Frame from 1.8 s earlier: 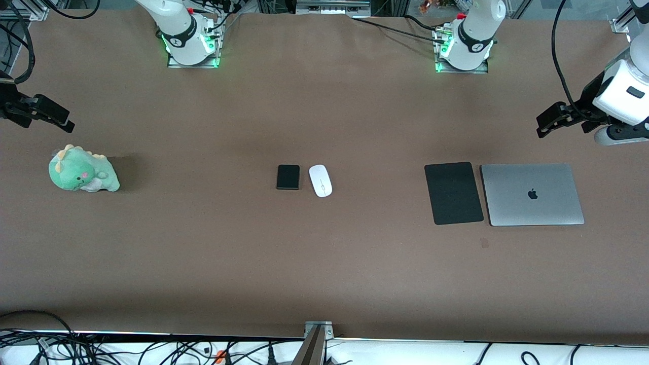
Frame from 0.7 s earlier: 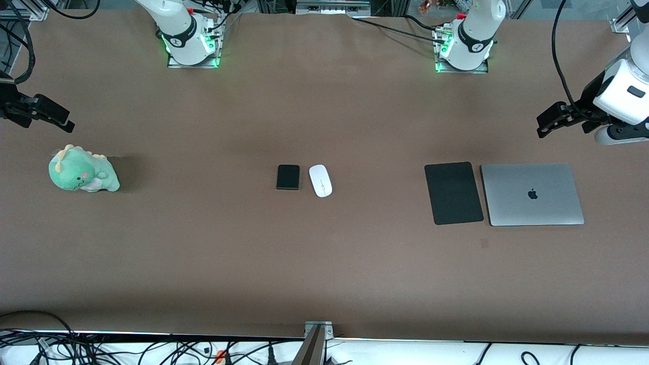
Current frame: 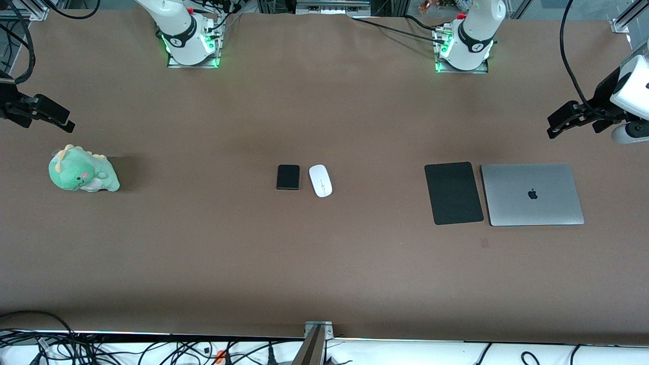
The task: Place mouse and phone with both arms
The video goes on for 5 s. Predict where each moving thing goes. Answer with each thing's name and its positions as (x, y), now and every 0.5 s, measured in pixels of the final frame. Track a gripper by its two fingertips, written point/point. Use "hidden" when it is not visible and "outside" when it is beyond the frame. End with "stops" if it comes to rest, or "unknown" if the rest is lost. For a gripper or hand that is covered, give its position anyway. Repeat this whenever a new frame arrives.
robot's left gripper: (551, 135)/(593, 129) (542, 138)/(584, 133) (536, 141)/(577, 137) (538, 141)/(578, 137) (536, 138)/(577, 134) (506, 134)/(545, 133) (461, 147)/(496, 144) (402, 159)/(433, 153) (353, 159)/(380, 151) (313, 163)/(338, 153) (308, 173)/(332, 165)
robot's right gripper: (32, 124)/(71, 129) (32, 124)/(71, 129) (32, 124)/(71, 129) (32, 124)/(71, 129) (37, 124)/(76, 128) (79, 135)/(116, 137) (115, 151)/(149, 154) (150, 160)/(183, 164) (154, 163)/(187, 167) stops

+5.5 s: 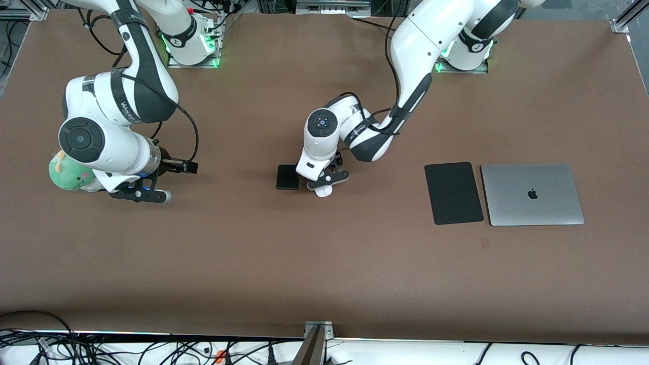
white computer mouse: (320, 180) (321, 183) (322, 185) (348, 190) (380, 195) (411, 195) (447, 186) (459, 187) (458, 191) stops
robot's left gripper: (305, 175)/(330, 168) (306, 175)/(330, 169) (311, 176)/(327, 173) (323, 191)/(340, 187) (362, 200)/(380, 198) (398, 186)/(415, 183) (434, 176)/(450, 171) (449, 180)/(465, 176) (445, 185)/(461, 183) (448, 191)/(474, 187) (470, 194)/(500, 189)
robot's right gripper: (158, 166)/(190, 170) (158, 166)/(190, 170) (159, 166)/(190, 170) (159, 166)/(191, 170) (177, 167)/(208, 172) (227, 166)/(257, 172) (267, 170)/(295, 174) (274, 176)/(301, 178) stops

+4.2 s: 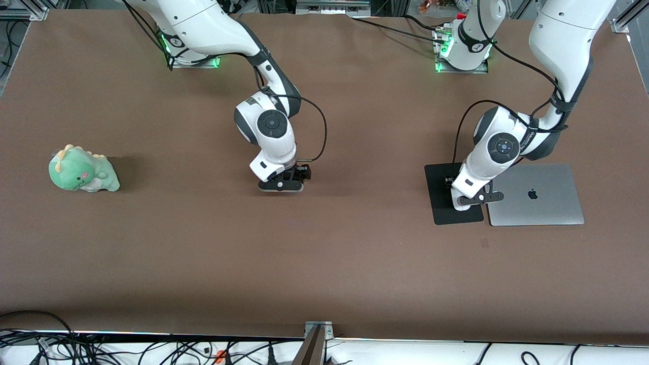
small black phone: (288, 176) (288, 176) (288, 176) (275, 179) (218, 193) (176, 192) (154, 185) stops
robot's left gripper: (449, 187)/(467, 185) (455, 196)/(482, 192) (487, 189)/(520, 182) (512, 155)/(551, 147) (546, 130)/(590, 124) (542, 127)/(585, 122) (547, 126)/(592, 122) (555, 126)/(600, 123) (543, 141)/(585, 138) stops
robot's right gripper: (274, 180)/(300, 181) (275, 180)/(301, 180) (278, 181)/(299, 181) (266, 183)/(287, 182) (205, 197)/(229, 195) (164, 196)/(187, 196) (143, 187)/(164, 188) (142, 186)/(164, 188) (137, 183)/(163, 184) (124, 169)/(152, 170) (84, 145)/(117, 146)

